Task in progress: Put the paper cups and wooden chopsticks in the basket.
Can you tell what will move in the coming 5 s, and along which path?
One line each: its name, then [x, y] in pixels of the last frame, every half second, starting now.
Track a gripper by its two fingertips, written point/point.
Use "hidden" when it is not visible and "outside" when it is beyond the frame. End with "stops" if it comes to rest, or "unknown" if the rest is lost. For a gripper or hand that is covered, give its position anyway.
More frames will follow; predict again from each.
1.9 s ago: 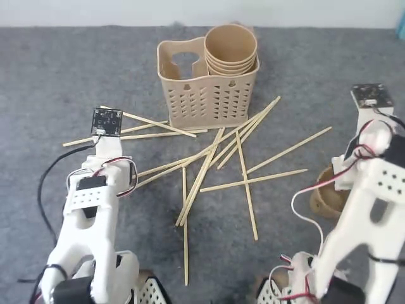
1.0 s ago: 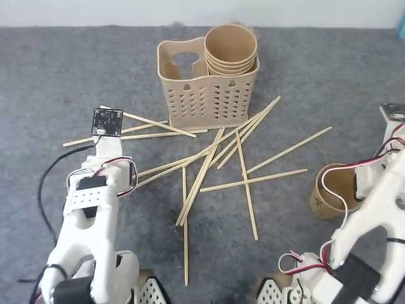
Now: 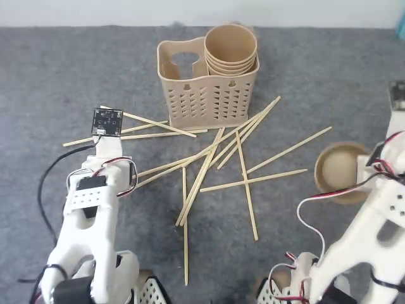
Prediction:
brown paper cup: [344, 173] [313, 96] [263, 36] [247, 37] [236, 43] [231, 44] stops
wooden chopstick: [254, 181] [254, 181] [254, 181] [254, 181] [254, 181] [254, 181] [254, 181] [254, 181] [254, 180] [253, 179] [236, 154]
left gripper: [111, 171]/[116, 171] [111, 171]/[116, 171] [111, 171]/[116, 171] [111, 171]/[116, 171] [111, 171]/[116, 171] [111, 171]/[116, 171] [109, 171]/[114, 171] [107, 170]/[112, 170] [106, 170]/[111, 170] [106, 170]/[111, 170] [101, 170]/[111, 168]
right gripper: [363, 176]/[370, 177] [334, 103]/[342, 105] [282, 48]/[290, 51] [265, 46]/[273, 49] [259, 52]/[270, 55] [255, 75]/[272, 76] [244, 123]/[258, 118] [233, 172]/[244, 159] [229, 191]/[236, 179] [230, 189]/[233, 184] [218, 145]/[222, 142]

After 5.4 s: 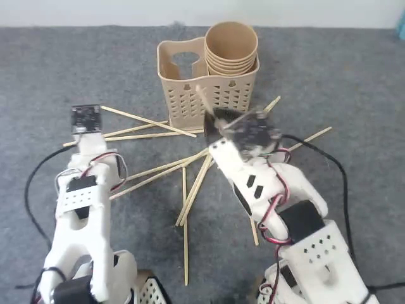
wooden chopstick: [223, 134] [199, 54] [189, 39] [185, 51] [181, 63] [179, 63] [174, 62] stops
wooden chopstick: [149, 122] [149, 122] [149, 122] [148, 122] [147, 123] [146, 123] [144, 125] [145, 134] stops
left gripper: [97, 170]/[111, 166] [77, 165]/[95, 151] [76, 158]/[97, 134] [76, 155]/[97, 134] [76, 151]/[97, 133] [72, 149]/[90, 135] [75, 148]/[92, 131] [80, 147]/[87, 139] [81, 148]/[86, 141] [79, 147]/[89, 135] [78, 148]/[94, 130]
right gripper: [208, 110]/[214, 108] [195, 27]/[204, 26] [185, 8]/[192, 8] [193, 32]/[203, 30] [201, 55]/[214, 52] [224, 85]/[233, 83] [233, 120]/[240, 117] [239, 132]/[246, 129] [251, 149]/[257, 146] [253, 162]/[259, 159] [251, 167]/[257, 165]

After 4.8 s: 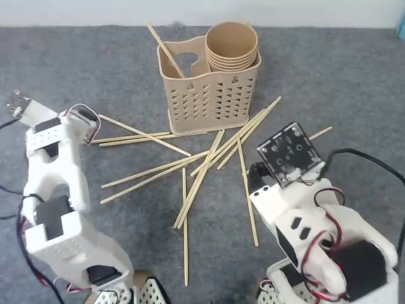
wooden chopstick: [116, 139] [115, 143] [110, 157] [97, 140] [89, 99] [82, 58] [117, 27] [163, 31] [188, 55] [193, 59] [196, 58]
wooden chopstick: [153, 138] [160, 146] [188, 178] [194, 179] stops
wooden chopstick: [156, 169] [155, 171] [153, 177] [149, 176] [150, 177] stops
wooden chopstick: [152, 179] [152, 179] [155, 182] [161, 189] stops
left gripper: [76, 144]/[90, 125] [81, 151]/[95, 137] [81, 145]/[86, 141] [72, 120]/[77, 116] [67, 79]/[72, 76] [62, 38]/[68, 37] [96, 6]/[103, 5] [145, 2]/[150, 2] [156, 29]/[187, 29] [143, 67]/[174, 62] [125, 107]/[149, 96]
right gripper: [251, 167]/[257, 164] [251, 168]/[256, 165] [251, 169]/[257, 166] [254, 173]/[261, 170] [264, 174]/[270, 171] [273, 175]/[280, 172] [276, 172]/[283, 170] stops

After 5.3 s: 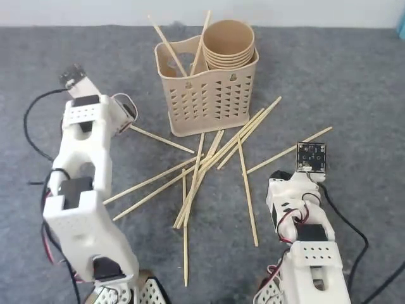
wooden chopstick: [147, 133] [147, 133] [137, 122] [124, 107] [114, 61] [128, 23] [162, 32] [177, 63] [185, 78] stops
wooden chopstick: [194, 179] [194, 179] [191, 179] [186, 179] stops
wooden chopstick: [153, 179] [153, 179] [147, 190] [141, 203] [138, 206] stops
wooden chopstick: [161, 189] [161, 189] [161, 193] [161, 199] stops
wooden chopstick: [185, 227] [185, 227] [187, 235] [188, 244] stops
left gripper: [115, 131]/[134, 116] [118, 127]/[128, 118] [113, 109]/[120, 103] [105, 87]/[111, 83] [99, 35]/[104, 34] [113, 0]/[119, 0] [149, 10]/[158, 10] [146, 40]/[176, 39] [110, 79]/[166, 73] [84, 121]/[125, 109] [90, 163]/[122, 153]
right gripper: [275, 172]/[282, 171] [275, 172]/[282, 171] [275, 172]/[282, 171] [275, 172]/[282, 171] [275, 172]/[282, 171] [275, 172]/[282, 171] [275, 172]/[282, 171] [281, 172]/[287, 172] [293, 174]/[299, 175] [299, 177]/[305, 180] [303, 158]/[313, 163]

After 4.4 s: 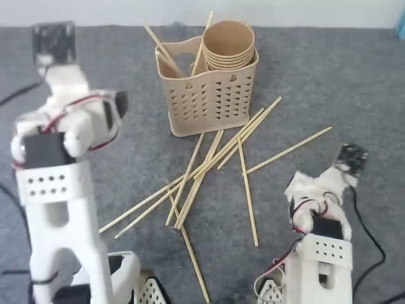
wooden chopstick: [288, 151] [288, 151] [288, 151] [288, 151] [286, 120] [284, 88] [276, 79] [261, 101] [249, 87] [232, 38] [209, 17]
left gripper: [82, 111]/[125, 98] [90, 163]/[123, 153] [90, 163]/[120, 153] stops
right gripper: [298, 181]/[304, 183] [302, 163]/[311, 168] [303, 136]/[318, 146] [304, 132]/[315, 143] [299, 99]/[308, 107] [294, 65]/[302, 71] [284, 54]/[291, 57] [266, 75]/[273, 77] [256, 59]/[263, 60] [241, 10]/[248, 11] [216, 0]/[223, 0]

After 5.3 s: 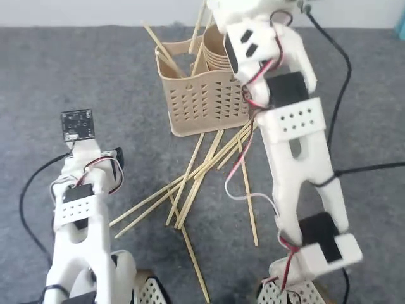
wooden chopstick: [206, 2] [205, 28] [203, 48] [200, 58] stops
wooden chopstick: [244, 132] [244, 132] [244, 132] [244, 132] [244, 132] [244, 132] [244, 132] [245, 134] [249, 141] stops
wooden chopstick: [247, 134] [247, 134] [247, 134] [247, 134] [247, 134] [247, 134] [248, 134] [249, 136] [253, 140] [257, 143] [257, 143]
right gripper: [213, 0]/[221, 0] [214, 3]/[222, 3] [218, 10]/[229, 11] [226, 22]/[244, 27] [240, 70]/[256, 76] [251, 112]/[264, 120] [245, 122]/[258, 132] [247, 123]/[259, 133] [258, 127]/[266, 134] [272, 125]/[280, 131] [265, 125]/[274, 133]

